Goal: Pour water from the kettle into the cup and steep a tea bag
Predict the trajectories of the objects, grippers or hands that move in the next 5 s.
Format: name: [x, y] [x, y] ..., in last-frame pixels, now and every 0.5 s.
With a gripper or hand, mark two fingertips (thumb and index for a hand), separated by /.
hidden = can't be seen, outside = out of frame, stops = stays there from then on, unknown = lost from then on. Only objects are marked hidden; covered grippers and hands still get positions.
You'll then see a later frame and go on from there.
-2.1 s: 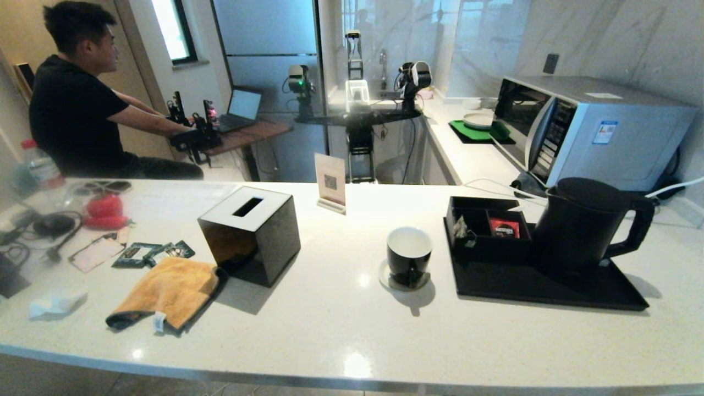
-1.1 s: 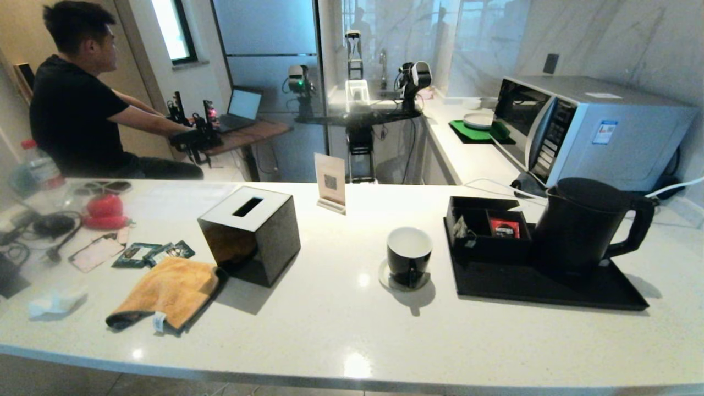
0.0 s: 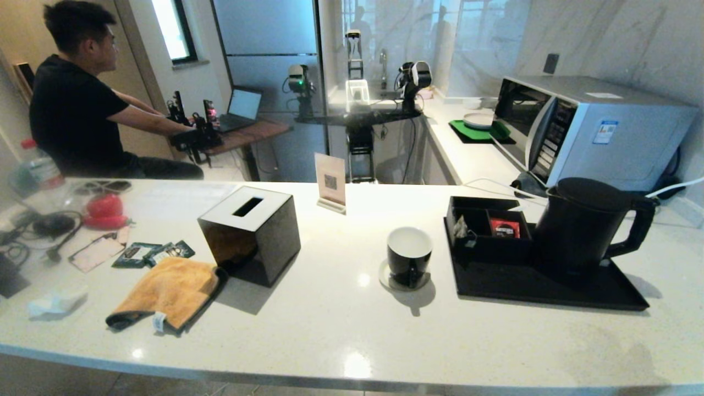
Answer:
hand on the left: [174, 119]/[181, 123] [174, 119]/[181, 123] [174, 119]/[181, 123] [174, 119]/[181, 123] [174, 119]/[181, 123] [174, 119]/[181, 123] [174, 119]/[181, 123] [174, 119]/[181, 123] [172, 118]/[180, 123] [169, 107]/[176, 110] [181, 62]/[185, 57]
hand on the right: [190, 129]/[198, 132] [190, 129]/[198, 132] [190, 129]/[198, 132] [190, 129]/[198, 132] [190, 129]/[198, 132] [190, 129]/[198, 132] [190, 129]/[198, 132] [190, 129]/[198, 132] [182, 128]/[189, 132] [152, 131]/[157, 139] [136, 161]/[142, 167]
robot's right gripper: outside outside [676, 266]/outside [649, 244]/outside [634, 234]/[692, 240] [623, 234]/[680, 239] [617, 226]/[673, 231] [610, 219]/[663, 223] [604, 209]/[656, 213] [601, 206]/[653, 210] [599, 205]/[650, 208]

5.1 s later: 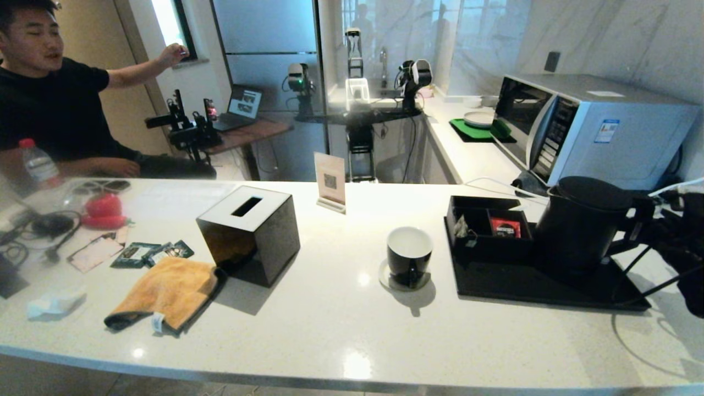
black electric kettle: [586, 224] [583, 223] [582, 222] [586, 221] [586, 221] [587, 221] [591, 223] [599, 226] [610, 230] [610, 234] [595, 232]
hand on the left: [183, 56]/[186, 50] [190, 114]/[198, 108] [184, 131]/[191, 134] [181, 129]/[189, 133] [205, 101]/[213, 103] [206, 105]/[215, 108] [207, 106]/[216, 108] [206, 107]/[215, 109] [206, 109]/[215, 111] [203, 106]/[211, 104] [185, 86]/[193, 82]
hand on the right: [134, 165]/[140, 171] [87, 180]/[95, 185] [88, 180]/[97, 185] [141, 167]/[150, 173] [210, 101]/[219, 109] [213, 106]/[221, 114] [213, 106]/[222, 114] [213, 106]/[222, 113] [214, 107]/[223, 113] [212, 99]/[220, 105] [230, 60]/[236, 71]
robot's right gripper: [598, 204]/[649, 208] [596, 201]/[646, 204] [602, 202]/[636, 203] [615, 202]/[626, 203] [612, 201]/[623, 201] [615, 199]/[627, 199] [622, 195]/[635, 196] [630, 196]/[644, 196] [645, 198]/[659, 199] [649, 199]/[665, 199] [633, 191]/[648, 190]

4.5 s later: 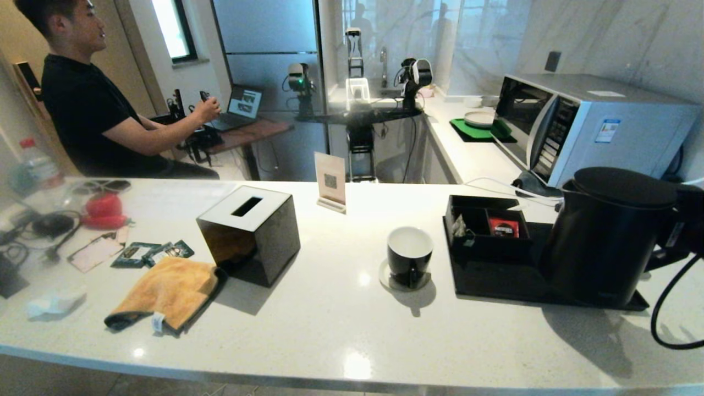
black electric kettle: [609, 234] [594, 232] [573, 234] [555, 238] [541, 245] [521, 247] [512, 251] [508, 246] [504, 244] [499, 243] [493, 241]
hand on the left: [202, 106]/[211, 103] [184, 85]/[192, 81] [187, 85]/[196, 83] [191, 84]/[201, 85] [195, 80]/[206, 85] [199, 81]/[210, 86] [202, 82]/[213, 87] [205, 83]/[215, 87] [208, 84]/[217, 87] stops
hand on the right: [212, 98]/[220, 105] [231, 58]/[238, 68] [240, 66]/[247, 72] [248, 74]/[254, 79] [256, 78]/[260, 87] [260, 82]/[263, 90] [262, 83]/[266, 91] stops
robot's right gripper: [649, 198]/[664, 198] [631, 190]/[647, 190] [606, 194]/[622, 193] [591, 192]/[607, 189] [577, 196]/[593, 193] [552, 197]/[567, 192] [546, 198]/[560, 192] [538, 194]/[551, 188] [532, 191]/[545, 185] [524, 190]/[537, 183] [517, 188]/[528, 181]

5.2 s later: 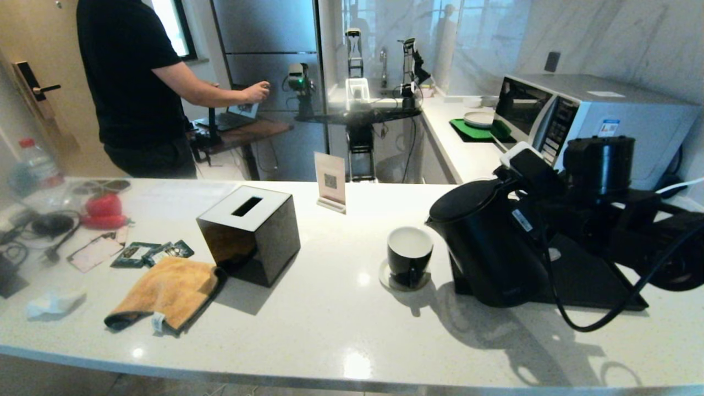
black electric kettle: [489, 241] [487, 240] [487, 238] [487, 234] [485, 231] [485, 231] [485, 232] [484, 232] [482, 229] stops
robot's right gripper: [514, 187]/[525, 180] [511, 185]/[521, 177] [505, 179]/[515, 170] [504, 174]/[513, 164] [504, 170]/[512, 160] [504, 170]/[512, 160] [503, 170]/[512, 160] [501, 170]/[509, 160] [500, 166]/[508, 156] [493, 166]/[501, 156] [493, 165]/[501, 155]

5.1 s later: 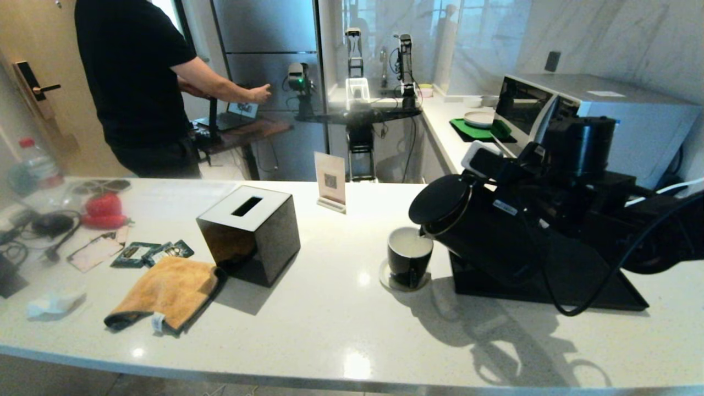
black electric kettle: [479, 228] [478, 229] [477, 229] [479, 228] [478, 227] [476, 223] [477, 222] [490, 222] [502, 221] [515, 221] [537, 212]
hand on the left: [212, 93]/[221, 98] [216, 96]/[224, 101] [218, 97]/[225, 103] [220, 98]/[228, 103] [218, 97]/[226, 102] [205, 90]/[214, 94] [197, 86]/[207, 89] [195, 86]/[205, 89] stops
hand on the right: [268, 85]/[271, 93] [273, 90]/[276, 98] [278, 95]/[281, 102] [280, 98]/[284, 104] [278, 93]/[281, 100] [261, 78]/[265, 86] [255, 74]/[257, 82] [253, 75]/[255, 85] [251, 77]/[252, 87] stops
robot's right gripper: [493, 165]/[500, 154] [491, 164]/[498, 154] [490, 165]/[496, 155] [490, 164]/[497, 153] [490, 163]/[497, 152] [491, 160]/[499, 150] [494, 160]/[502, 150] [499, 167]/[509, 158] [515, 169]/[525, 160] [545, 164]/[558, 156] [570, 158]/[584, 151]

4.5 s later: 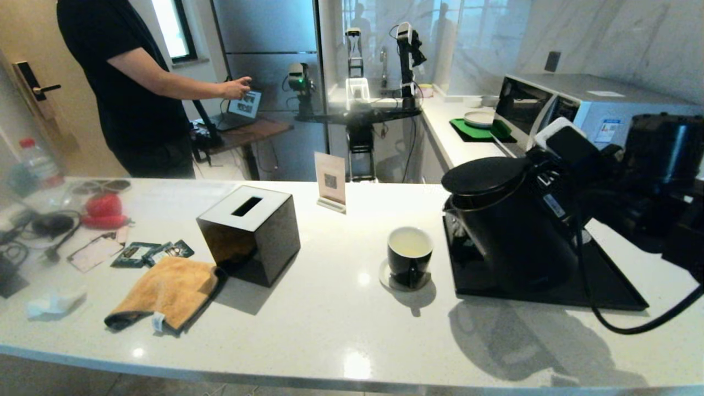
black electric kettle: [514, 221] [535, 212] [557, 204] [578, 196] [587, 194] [596, 193] [599, 196] [592, 204] [586, 211] [582, 217] [583, 217]
hand on the right: [250, 78]/[250, 89] [250, 78]/[250, 89] [250, 78]/[250, 89] [250, 78]/[251, 89] [250, 79]/[251, 90] [251, 81]/[252, 90] [252, 82]/[253, 91] [254, 85]/[255, 93] [257, 88]/[256, 96] [262, 91]/[260, 99] [267, 94]/[263, 102]
robot's right gripper: [543, 164]/[556, 156] [568, 158]/[583, 151] [584, 157]/[599, 152] [632, 160]/[649, 158] [665, 166]/[684, 166] [668, 169]/[685, 170] [644, 182]/[659, 184] [632, 192]/[646, 194] [626, 199]/[640, 202] [624, 207]/[637, 209] [620, 209]/[642, 213]

